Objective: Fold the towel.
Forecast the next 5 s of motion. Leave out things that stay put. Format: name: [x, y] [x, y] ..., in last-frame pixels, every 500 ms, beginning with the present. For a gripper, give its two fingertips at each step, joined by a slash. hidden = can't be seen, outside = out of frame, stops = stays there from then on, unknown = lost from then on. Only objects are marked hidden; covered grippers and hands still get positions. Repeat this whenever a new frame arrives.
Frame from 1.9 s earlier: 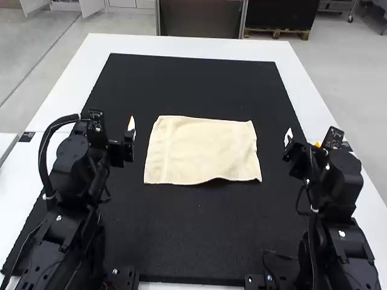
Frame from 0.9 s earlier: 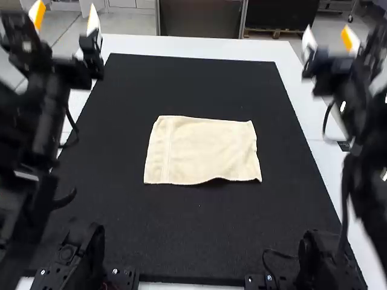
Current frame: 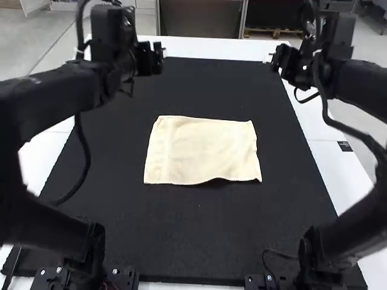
robot's left gripper: [140, 53]/[164, 48] [152, 85]/[174, 81] [154, 107]/[173, 103] [157, 112]/[175, 108] [151, 120]/[168, 116] [154, 122]/[166, 120] [158, 118]/[163, 117] [159, 123]/[163, 122] [157, 122]/[173, 118] [148, 113]/[165, 109] [150, 122]/[163, 119]
robot's right gripper: [265, 56]/[286, 62] [243, 91]/[260, 99] [241, 116]/[258, 121] [243, 113]/[259, 116] [242, 117]/[259, 120] [241, 119]/[253, 120] [246, 119]/[250, 120] stops

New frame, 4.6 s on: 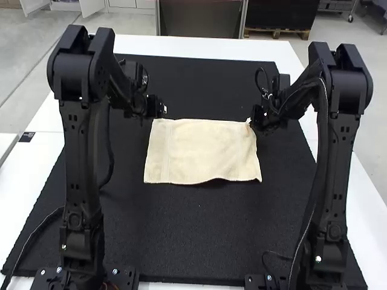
cream towel: [202, 151] [202, 151] [202, 151] [202, 149] [204, 138] [204, 132] [203, 136] [204, 144] [204, 153] [203, 157] [203, 158]
robot's left gripper: [148, 112]/[165, 108] [150, 122]/[162, 119] [155, 119]/[156, 119] [157, 121]/[157, 121] [154, 84]/[154, 84] [149, 104]/[149, 104] [145, 101]/[145, 101] [145, 122]/[145, 122] [148, 132]/[148, 132] [147, 145]/[147, 145] [142, 148]/[149, 146]
robot's right gripper: [248, 119]/[249, 119] [248, 119]/[249, 119] [248, 119]/[248, 119] [248, 122]/[248, 122] [263, 89]/[263, 89] [259, 108]/[259, 108] [263, 102]/[263, 102] [264, 126]/[264, 126] [264, 142]/[264, 142] [259, 140]/[259, 140] [259, 143]/[259, 143]

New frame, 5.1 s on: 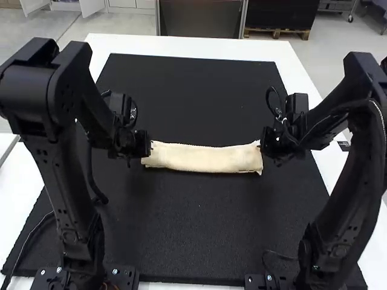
cream towel: [203, 158] [201, 157] [199, 159] [198, 159] [198, 159] [200, 160] [201, 159] [195, 157] [190, 152] [183, 150] [171, 147]
robot's left gripper: [138, 149]/[152, 146] [132, 151]/[154, 148] [96, 144]/[120, 139] [106, 142]/[129, 139] [106, 145]/[129, 142] [106, 138]/[129, 136] [100, 137]/[123, 135] [98, 137]/[122, 135] [96, 131]/[120, 130] [96, 131]/[120, 130] [90, 128]/[115, 126]
robot's right gripper: [256, 142]/[261, 143] [253, 138]/[271, 143] [256, 146]/[273, 151] [245, 153]/[261, 156] [247, 155]/[261, 159] [256, 160]/[256, 160] [254, 147]/[254, 147] [236, 138]/[236, 138] [214, 118]/[214, 118] [185, 123]/[185, 123] [158, 122]/[158, 122]

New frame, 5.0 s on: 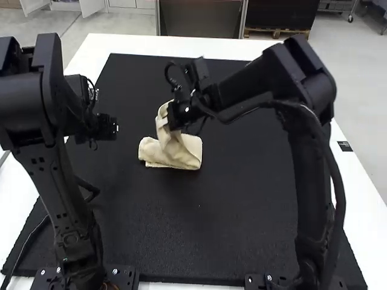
cream towel: [171, 147] [168, 149] [164, 152] [162, 152] [161, 152] [161, 152] [161, 152] [161, 152] [161, 152] [162, 155] [162, 156]
robot's left gripper: [90, 128]/[115, 126] [87, 129]/[112, 127] [80, 130]/[105, 128] [80, 128]/[105, 126] [79, 127]/[105, 126] [79, 81]/[106, 83] [117, 47]/[144, 50] [92, 87]/[118, 83] [87, 87]/[113, 84] [69, 92]/[97, 89] [60, 91]/[89, 88]
robot's right gripper: [158, 122]/[158, 122] [148, 137]/[148, 137] [136, 150]/[143, 147] [130, 148]/[144, 141] [129, 125]/[143, 114] [200, 60]/[217, 55] [241, 35]/[262, 33] [164, 85]/[178, 81] [160, 98]/[160, 98] [142, 125]/[142, 125] [140, 147]/[140, 147]

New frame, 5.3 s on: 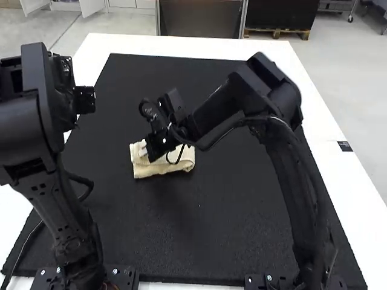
robot's left gripper: [62, 92]/[90, 90] [57, 92]/[86, 90] [89, 53]/[118, 57] [89, 16]/[126, 18] [24, 28]/[73, 21] [65, 71]/[106, 75] [74, 77]/[111, 83] [93, 87]/[126, 99] [104, 113]/[133, 125] [106, 123]/[134, 134] [106, 122]/[134, 135]
robot's right gripper: [139, 150]/[139, 150] [134, 147]/[138, 144] [188, 55]/[207, 48] outside [325, 38]/[365, 42] [309, 71]/[346, 71] [290, 90]/[324, 84] [283, 113]/[314, 107] [289, 125]/[319, 129] [288, 132]/[315, 140] [288, 132]/[315, 140]

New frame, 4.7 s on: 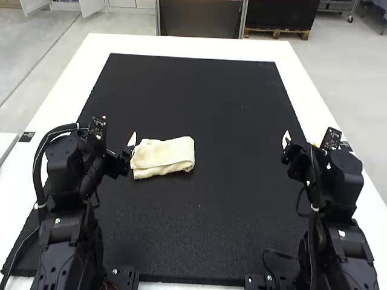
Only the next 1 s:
robot's left gripper: [106, 122]/[134, 134] [106, 122]/[134, 134] [116, 123]/[143, 139]

